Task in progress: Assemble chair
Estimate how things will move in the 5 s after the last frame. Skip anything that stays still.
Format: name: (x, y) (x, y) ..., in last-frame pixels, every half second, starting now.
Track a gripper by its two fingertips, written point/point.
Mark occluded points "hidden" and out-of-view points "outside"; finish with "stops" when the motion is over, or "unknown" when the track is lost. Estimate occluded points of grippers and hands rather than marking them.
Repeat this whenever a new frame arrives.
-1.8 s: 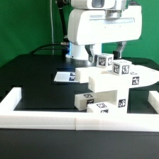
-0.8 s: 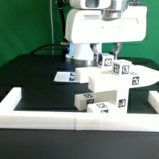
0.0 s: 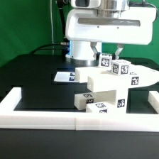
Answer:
gripper: (100, 60)/(112, 60) (101, 59)/(112, 61) (95, 59)/(119, 62) (94, 59)/(120, 60) (95, 60)/(118, 59) (96, 61)/(114, 58) (99, 61)/(110, 59) (101, 61)/(109, 59) (100, 60)/(110, 60) (99, 60)/(111, 60) (100, 59)/(111, 61)

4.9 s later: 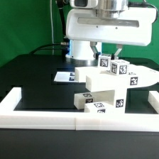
gripper: (100, 60)/(111, 61) (101, 59)/(111, 61) (103, 59)/(112, 61) (97, 58)/(118, 63) (96, 59)/(121, 61) (97, 60)/(122, 60) (97, 61)/(120, 59) (99, 62)/(115, 59) (102, 61)/(112, 60) (102, 61)/(113, 60) (102, 60)/(114, 61)

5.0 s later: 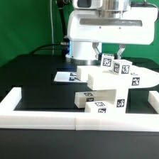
white cube chair nut: (107, 61) (107, 61) (107, 61) (110, 61) stops
gripper: (102, 60)/(114, 61) (103, 60)/(115, 61) (104, 60)/(114, 61) (107, 60)/(115, 62) (106, 59)/(119, 62) (103, 60)/(127, 62) (102, 61)/(128, 61) (100, 62)/(126, 60) (99, 63)/(121, 59) (105, 62)/(115, 60) (105, 61)/(116, 61)

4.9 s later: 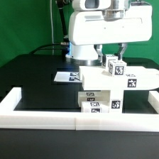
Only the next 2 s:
white partly assembled chair: (114, 87) (112, 87) (109, 87) stops
gripper: (105, 61)/(115, 61) (105, 61)/(116, 61) (105, 61)/(118, 61) (98, 61)/(124, 62) (98, 61)/(124, 62)

